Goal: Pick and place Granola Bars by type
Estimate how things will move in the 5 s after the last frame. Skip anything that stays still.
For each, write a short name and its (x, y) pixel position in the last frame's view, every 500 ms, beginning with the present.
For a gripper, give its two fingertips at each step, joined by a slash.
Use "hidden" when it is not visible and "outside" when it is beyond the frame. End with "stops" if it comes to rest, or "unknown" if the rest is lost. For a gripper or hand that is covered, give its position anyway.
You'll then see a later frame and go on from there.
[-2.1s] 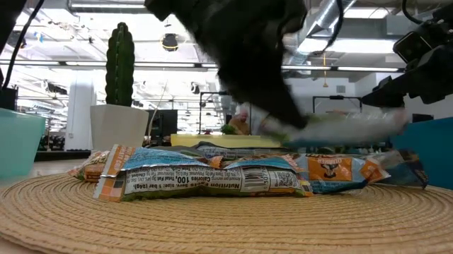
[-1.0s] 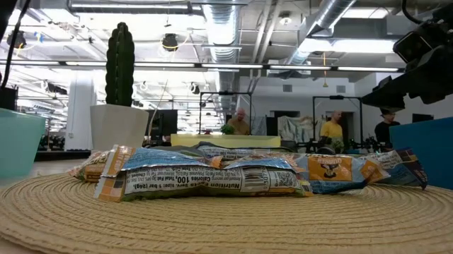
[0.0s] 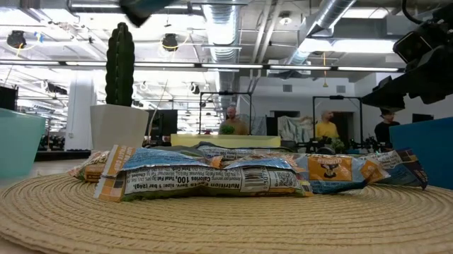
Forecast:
blue granola bar with red ends: (147, 4) (104, 19) (60, 34) (14, 40) hidden hidden hidden hidden hidden hidden hidden
robot's left gripper: outside (59, 27)/(59, 27) (46, 30)/(46, 30) outside outside outside outside outside outside outside outside

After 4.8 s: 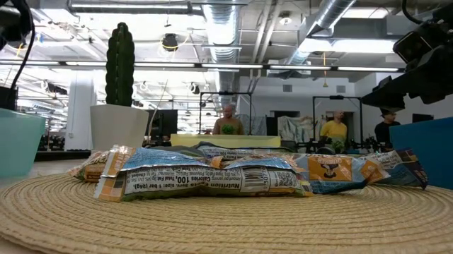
green granola bar with red ends: (239, 155) (239, 155) (239, 155) (239, 155) (239, 155) (239, 155) (239, 155) (239, 155) (239, 155) (242, 152) (255, 139)
robot's left gripper: outside outside (153, 44)/(150, 32) (220, 49)/(222, 42) (226, 79)/(225, 72) (227, 126)/(226, 122) (231, 138)/(228, 136) (232, 149)/(230, 150) (229, 157)/(225, 157) (229, 160)/(227, 160) (231, 158)/(230, 158)

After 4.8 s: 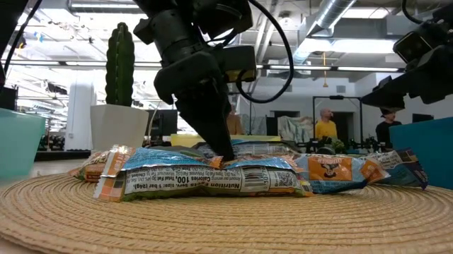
green granola bar with red ends: (244, 151) (272, 120) (310, 8) (301, 4) (241, 6) (126, 11) (72, 9) (79, 16) hidden hidden hidden
robot's left gripper: (229, 160)/(228, 160) (258, 128)/(258, 127) (318, 10)/(319, 6) outside (262, 1)/outside (140, 10)/(137, 6) (87, 3)/outside (58, 24)/(55, 19) outside outside outside

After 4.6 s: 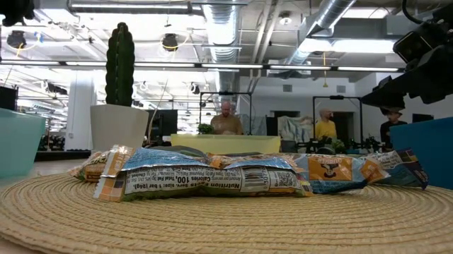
robot's left gripper: outside outside outside outside outside outside outside outside outside outside (156, 3)/outside

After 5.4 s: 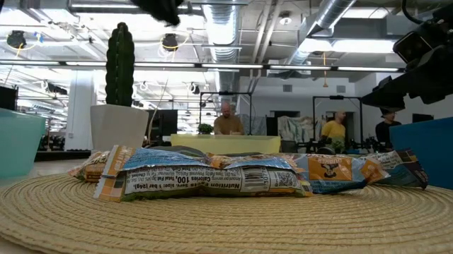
green and orange granola bar: (145, 167) (145, 167) (145, 167) (145, 167) (145, 167) (138, 167) (158, 138) (189, 99) (218, 15) hidden (268, 27)
blue granola bar with orange ends: (203, 175) (203, 175) (203, 175) (203, 175) (203, 175) (203, 175) (209, 175) (217, 174) (214, 174) stops
robot's left gripper: (177, 25)/(165, 15) (141, 113)/(125, 110) (134, 134)/(105, 129) (134, 146)/(94, 145) (135, 150)/(97, 150) (127, 169)/(92, 172) (113, 176)/(96, 177) (144, 140)/(133, 137) outside outside outside

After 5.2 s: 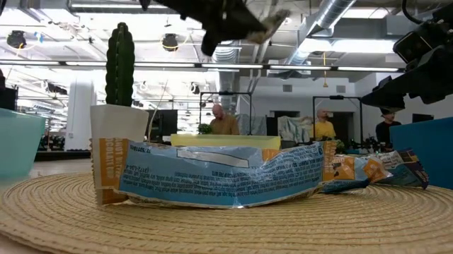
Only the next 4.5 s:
green and orange granola bar: (268, 27) (241, 65) (215, 90) (206, 99) (198, 107) (196, 124) hidden hidden hidden hidden
robot's left gripper: (262, 36)/(265, 31) (239, 71)/(243, 67) (215, 94)/(219, 91) (203, 104)/(208, 101) (196, 110)/(201, 108) (194, 127)/(199, 125) (194, 135)/(200, 133) (192, 136)/(203, 132) (228, 114)/(237, 108) (270, 62)/(272, 52)

